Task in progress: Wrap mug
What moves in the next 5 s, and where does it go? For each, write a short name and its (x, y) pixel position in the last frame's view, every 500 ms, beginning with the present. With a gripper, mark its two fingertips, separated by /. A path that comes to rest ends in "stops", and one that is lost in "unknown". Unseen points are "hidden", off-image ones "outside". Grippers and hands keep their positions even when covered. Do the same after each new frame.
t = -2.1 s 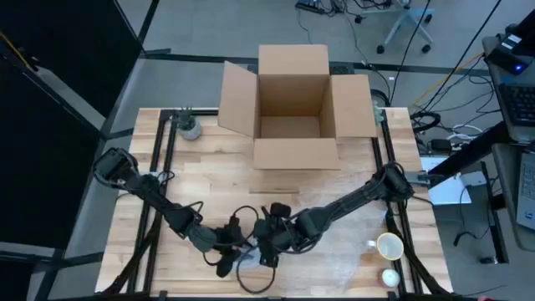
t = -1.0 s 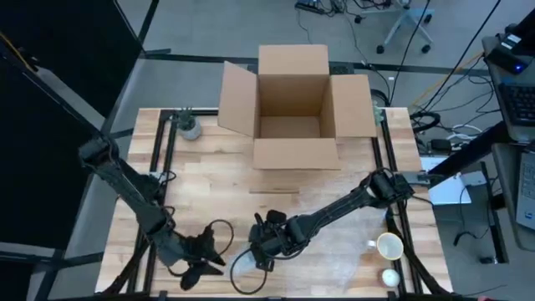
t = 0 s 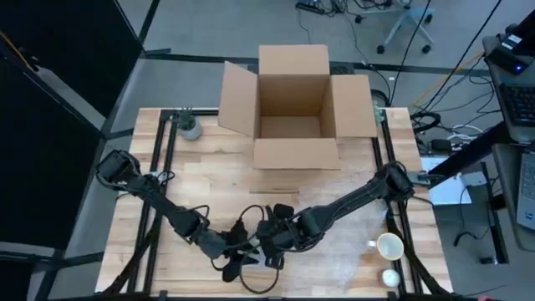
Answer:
bubble-wrapped white mug: (259, 254) (257, 256) (255, 258) (254, 260) (253, 261) (255, 258) (255, 257) (255, 257) (255, 257) (257, 264) (262, 276)
left gripper: (260, 245)/(259, 263) (258, 248)/(257, 263) (257, 251)/(254, 263) (242, 262)/(240, 272) (253, 254)/(251, 264) (259, 250)/(256, 261) (260, 249)/(258, 260) (261, 248)/(259, 259) (262, 248)/(260, 259) (253, 255)/(251, 265) (239, 266)/(237, 276)
right gripper: (257, 237)/(260, 247) (255, 242)/(257, 252) (252, 247)/(254, 256) (252, 248)/(254, 257) (252, 248)/(254, 257) (253, 246)/(255, 254) (252, 244)/(254, 254) (250, 240)/(253, 255) (252, 235)/(256, 255) (254, 246)/(259, 262) (254, 261)/(262, 273)

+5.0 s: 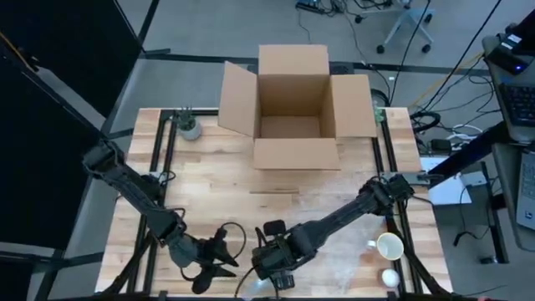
bubble-wrapped white mug: (262, 276) (270, 251) (288, 105) (291, 95) (288, 120) stops
left gripper: (239, 266)/(237, 276) (238, 257)/(236, 268) (242, 244)/(241, 255) (240, 221)/(241, 231) (239, 220)/(241, 229) (241, 218)/(243, 227) (244, 215)/(245, 225) (256, 221)/(256, 231) (263, 226)/(264, 235) (263, 228)/(263, 237) (261, 230)/(261, 239)
right gripper: (254, 261)/(262, 273) (275, 224)/(281, 243) (306, 100)/(305, 117) (283, 85)/(285, 100) (275, 110)/(279, 123) (304, 108)/(307, 118) (334, 106)/(335, 113) (347, 156)/(345, 171) (331, 198)/(329, 214) (306, 212)/(305, 226) (296, 211)/(296, 221)

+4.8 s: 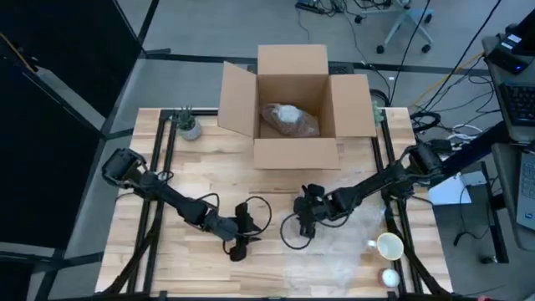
clear bubble wrap sheet: (329, 230) (329, 230) (324, 232) (319, 233) (312, 235) (300, 240) (298, 244) (297, 244) (295, 244) (293, 245) (289, 246)
left gripper: (261, 230)/(261, 239) (261, 230)/(261, 239) (275, 222)/(275, 231) (288, 213)/(288, 223) (287, 210)/(287, 219) (260, 217)/(260, 221) (259, 218)/(258, 223) (268, 211)/(267, 216) (268, 210)/(268, 213) (264, 214)/(263, 219) (269, 208)/(268, 212)
right gripper: (297, 209)/(297, 222) (294, 214)/(295, 218) (298, 234)/(298, 237) (302, 253)/(302, 256) (308, 260)/(308, 264) (321, 258)/(321, 261) (330, 252)/(332, 256) (332, 246)/(331, 252) (327, 239)/(323, 248) (312, 242)/(310, 253) (317, 253)/(316, 261)

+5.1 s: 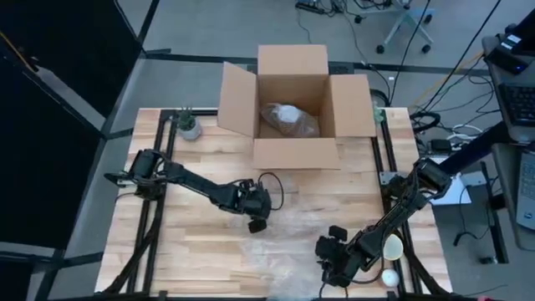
left gripper: (270, 207)/(269, 210) (260, 211)/(260, 214) (258, 212)/(258, 215) (256, 213)/(256, 217) (256, 214)/(256, 217) (256, 214)/(256, 217) (256, 214)/(256, 217) (256, 214)/(256, 217) (256, 214)/(256, 217) (253, 215)/(253, 218) (248, 216)/(248, 219)
right gripper: (318, 255)/(318, 263) (325, 247)/(326, 255) (345, 247)/(346, 258) (364, 248)/(366, 261) (372, 248)/(374, 261) (372, 247)/(375, 259) (373, 246)/(376, 257) (373, 246)/(376, 257) (370, 247)/(374, 258) (353, 246)/(356, 256) (326, 241)/(330, 252)

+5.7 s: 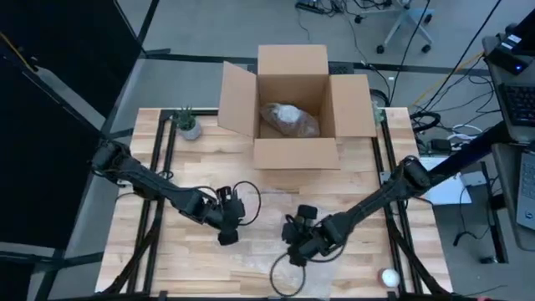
right gripper: (289, 235)/(293, 246) (283, 229)/(287, 240) (281, 227)/(284, 238) (284, 232)/(287, 242) (288, 235)/(291, 245) (287, 237)/(290, 247) (285, 235)/(288, 246) (295, 231)/(297, 244) (304, 250)/(307, 262) (310, 259)/(313, 266) (302, 250)/(304, 255)

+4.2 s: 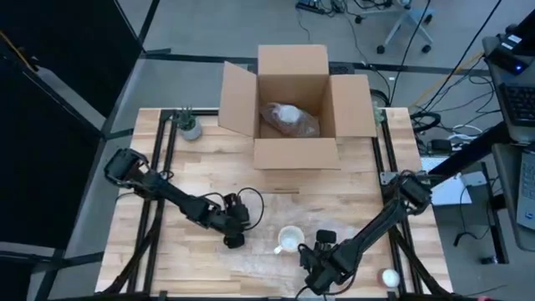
clear bubble wrap sheet: (292, 245) (292, 245) (284, 244) (277, 243) (271, 242) stops
left gripper: (250, 223)/(250, 226) (250, 223)/(250, 226) (248, 223)/(248, 226) (246, 223)/(246, 226) (244, 223)/(244, 226) (244, 223)/(244, 226) (244, 223)/(244, 226) (239, 226)/(238, 230) (234, 230)/(231, 236) (242, 234)/(240, 238) (250, 236)/(249, 239)
right gripper: (304, 258)/(308, 269) (313, 259)/(316, 264) (295, 245)/(297, 249) (276, 230)/(277, 234) (267, 219)/(267, 225) (280, 222)/(281, 236) (281, 224)/(283, 239) (280, 226)/(282, 240) stops

